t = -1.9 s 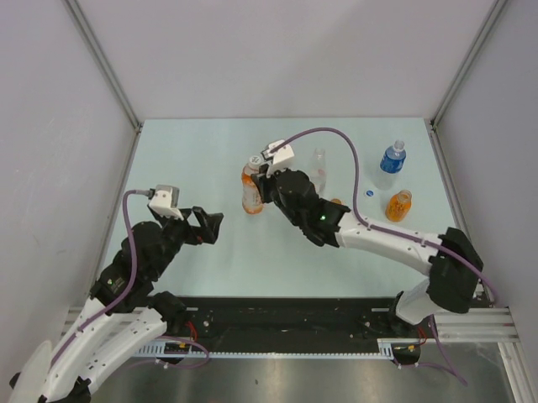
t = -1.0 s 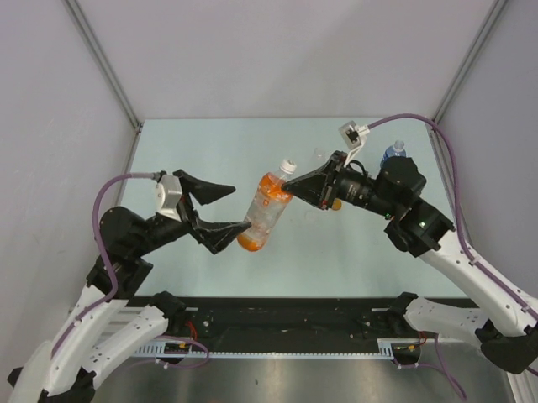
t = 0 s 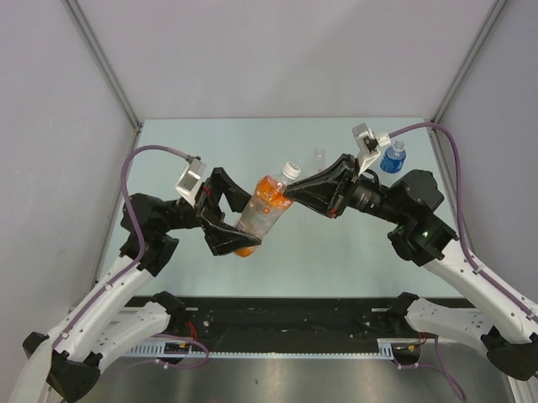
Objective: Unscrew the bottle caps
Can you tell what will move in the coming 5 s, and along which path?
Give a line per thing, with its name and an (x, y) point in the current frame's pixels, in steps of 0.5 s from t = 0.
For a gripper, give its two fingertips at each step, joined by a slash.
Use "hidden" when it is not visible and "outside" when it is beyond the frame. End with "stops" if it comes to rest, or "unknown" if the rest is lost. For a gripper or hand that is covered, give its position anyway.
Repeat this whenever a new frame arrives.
tall orange-labelled bottle: (263, 212) (258, 215) (255, 208) (252, 201) (250, 199) (258, 204) (260, 206) (261, 206) (261, 207) (259, 220) (267, 239)
white bottle cap: (291, 170) (285, 172) (278, 163) (272, 156) (268, 162) (277, 171) (279, 174) (280, 175) (279, 174) (282, 181) (290, 203)
robot's left gripper: (268, 207)/(261, 239) (269, 218)/(267, 230) (266, 212)/(267, 225) (255, 198)/(264, 209) (246, 202)/(258, 211) (253, 202)/(265, 212) (256, 205)/(268, 215) (256, 205)/(268, 216) (256, 206)/(268, 217) (262, 217)/(270, 232) (277, 237)/(277, 254)
robot's right gripper: (286, 189)/(286, 188) (279, 191)/(279, 189) (291, 195)/(298, 178) (299, 177)/(316, 170) (291, 175)/(310, 172) (278, 177)/(297, 174) (271, 177)/(287, 174) (276, 174)/(285, 172) (276, 173)/(284, 172) (279, 181)/(284, 175) (289, 207)/(290, 196)

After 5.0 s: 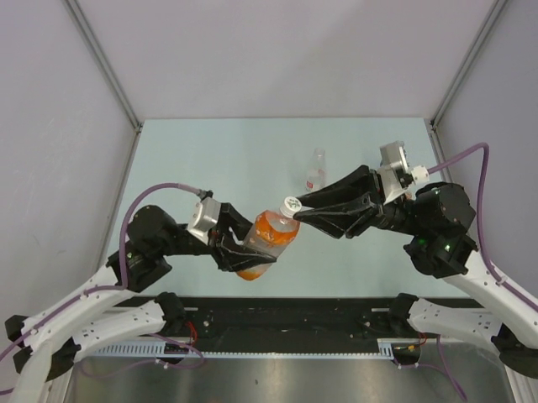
tall orange-labelled bottle: (267, 241) (272, 242) (275, 233) (277, 213) (277, 206) (277, 204) (277, 204) (274, 218) (282, 239) (286, 259) (282, 272)
white bottle cap: (291, 206) (293, 207) (294, 199) (293, 179) (293, 175) (293, 174) (293, 174) (297, 186) (308, 206) (315, 232) (316, 249)
robot's left gripper: (280, 241)/(278, 258) (290, 260)/(282, 276) (282, 223)/(284, 238) (273, 210)/(283, 222) (267, 204)/(279, 215) (267, 204)/(279, 214) (268, 205)/(280, 215) (276, 216)/(285, 231) (292, 238)/(292, 255) (296, 265)/(288, 280) (293, 280)/(281, 293)
robot's right gripper: (291, 212)/(290, 200) (297, 230)/(295, 222) (306, 220)/(312, 187) (299, 177)/(316, 166) (291, 175)/(308, 171) (290, 175)/(303, 172) (291, 174)/(298, 172) (294, 185)/(299, 179) (302, 209)/(302, 196) (312, 239)/(307, 224) (316, 257)/(308, 242)

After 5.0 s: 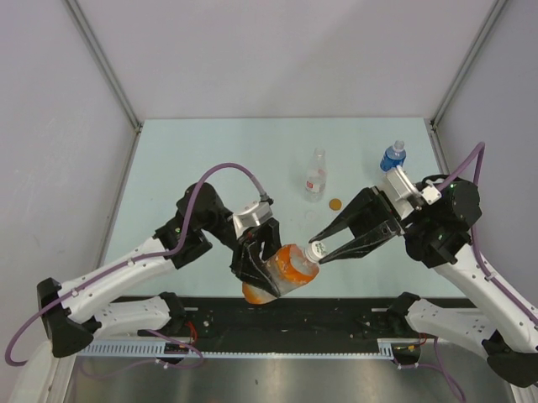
tall orange-labelled bottle: (282, 273) (288, 244) (279, 212) (272, 200) (274, 199) (276, 200) (278, 200) (279, 202) (278, 206) (285, 232) (287, 261)
white bottle cap: (316, 250) (319, 215) (301, 177) (289, 165) (293, 166) (295, 168) (297, 169) (298, 170) (298, 173) (310, 196) (319, 236)
robot's left gripper: (293, 280)/(281, 293) (298, 250)/(294, 266) (277, 206)/(284, 219) (271, 201)/(282, 213) (267, 198)/(279, 209) (269, 200)/(280, 211) (271, 201)/(282, 212) (271, 201)/(282, 213) (273, 205)/(283, 217) (295, 232)/(295, 248) (298, 269)/(288, 281)
robot's right gripper: (316, 257)/(308, 243) (311, 246)/(299, 205) (307, 196)/(316, 168) (295, 168)/(311, 160) (290, 169)/(305, 165) (288, 168)/(301, 165) (288, 166)/(302, 162) (292, 165)/(299, 163) (290, 169)/(296, 166) (297, 195)/(299, 184) (314, 242)/(307, 226)

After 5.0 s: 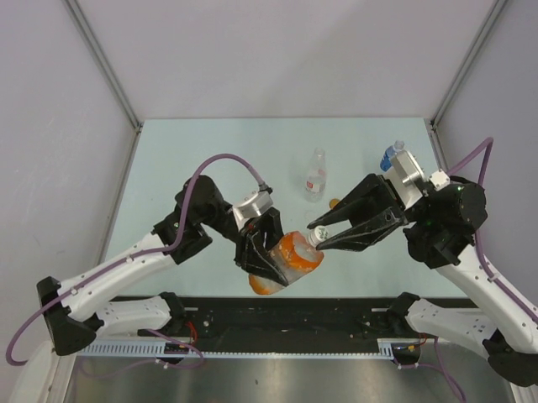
tall orange-labelled bottle: (288, 261) (286, 269) (290, 260) (290, 236) (279, 208) (275, 198) (275, 197) (275, 198) (275, 198) (278, 209) (286, 236)
white bottle cap: (319, 235) (320, 248) (323, 238) (320, 205) (301, 173) (295, 163) (294, 163) (294, 164) (294, 165) (298, 172) (309, 203)
robot's left gripper: (298, 269)/(288, 282) (294, 279)/(283, 289) (298, 273)/(289, 284) (301, 236)/(300, 249) (276, 201)/(284, 212) (272, 198)/(282, 208) (269, 196)/(280, 206) (270, 198)/(280, 208) (270, 199)/(280, 208) (275, 207)/(284, 219) (298, 240)/(295, 254)
robot's right gripper: (314, 242)/(307, 226) (318, 259)/(309, 243) (324, 258)/(309, 232) (319, 208)/(317, 169) (317, 160)/(330, 148) (286, 169)/(307, 163) (286, 166)/(305, 161) (287, 162)/(301, 158) (291, 161)/(294, 160) (287, 168)/(292, 164) (301, 203)/(300, 192)

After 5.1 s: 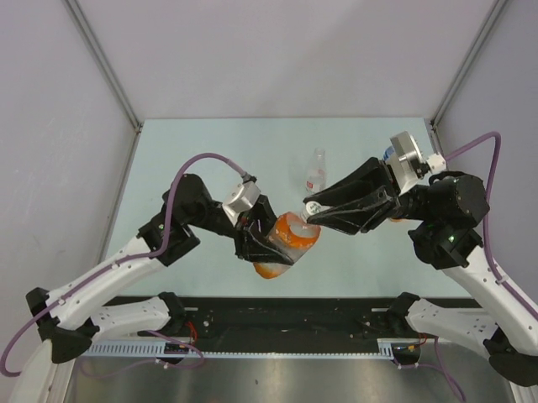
tall orange-labelled bottle: (288, 242) (287, 258) (285, 264) (284, 259) (285, 250) (282, 235) (265, 213) (226, 191) (209, 191) (205, 196) (203, 198)
white bottle cap: (312, 210) (317, 233) (322, 247) (324, 243) (326, 236) (333, 212) (339, 170) hidden hidden hidden hidden
robot's left gripper: (299, 248)/(294, 262) (297, 270)/(286, 280) (294, 277)/(282, 284) (291, 274)/(279, 281) (293, 256)/(283, 267) (296, 243)/(291, 254) (269, 207)/(275, 218) (222, 188)/(233, 192) (208, 193)/(219, 194) (205, 197)/(216, 198) (203, 199)/(214, 200)
robot's right gripper: (304, 213)/(302, 201) (316, 243)/(309, 230) (321, 257)/(313, 244) (321, 256)/(312, 243) (325, 243)/(318, 229) (330, 235)/(324, 222) (330, 160)/(335, 152) (304, 187)/(312, 183) (278, 198)/(286, 196) (268, 216)/(274, 214) (266, 215)/(273, 213)

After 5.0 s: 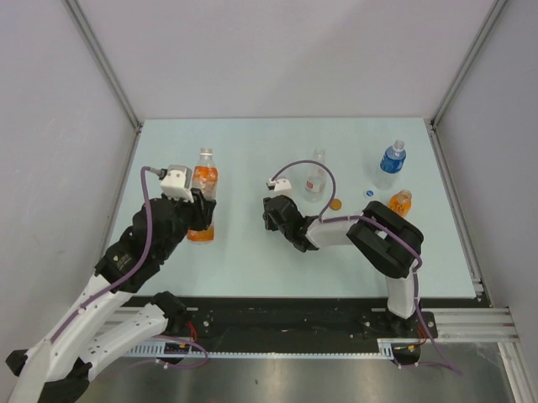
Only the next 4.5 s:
tall orange-labelled bottle: (203, 198) (204, 200) (205, 200) (205, 200) (213, 198) (252, 206) (264, 212) (265, 215) (265, 220) (265, 222)
robot's left gripper: (203, 199)/(214, 200) (203, 200)/(214, 202) (204, 201)/(216, 203) (204, 201)/(216, 203) (208, 198)/(219, 199) (264, 209)/(269, 219) (274, 209)/(277, 219) (274, 213)/(276, 224) (275, 219)/(277, 230) (274, 220)/(275, 230)
robot's right gripper: (266, 215)/(273, 213) (268, 212)/(275, 211) (269, 212)/(277, 211) (267, 213)/(280, 211) (260, 166)/(278, 164) (291, 164)/(299, 159) (289, 186)/(296, 174) (275, 191)/(287, 177) (268, 194)/(278, 180) (277, 188)/(285, 177)

